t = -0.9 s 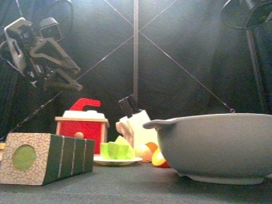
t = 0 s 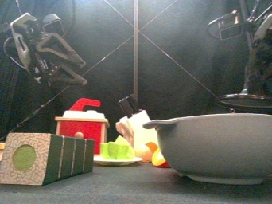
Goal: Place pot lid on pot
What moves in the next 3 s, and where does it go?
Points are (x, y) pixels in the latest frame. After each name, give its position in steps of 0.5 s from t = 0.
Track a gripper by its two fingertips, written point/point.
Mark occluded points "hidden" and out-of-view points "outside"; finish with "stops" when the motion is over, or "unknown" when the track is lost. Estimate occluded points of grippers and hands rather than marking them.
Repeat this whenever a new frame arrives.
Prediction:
glass pot lid with metal rim: (248, 101) (222, 118) hidden hidden hidden hidden hidden
left gripper: (85, 64)/(86, 83) (88, 63)/(89, 81) (89, 65)/(90, 83) (91, 67)/(91, 85) (92, 69)/(92, 86) stops
right gripper: (246, 92)/(254, 94) (217, 112)/(223, 114) (217, 117)/(225, 117) (217, 121)/(227, 121) (218, 124)/(229, 124) (218, 126)/(228, 126) (219, 128)/(227, 127)

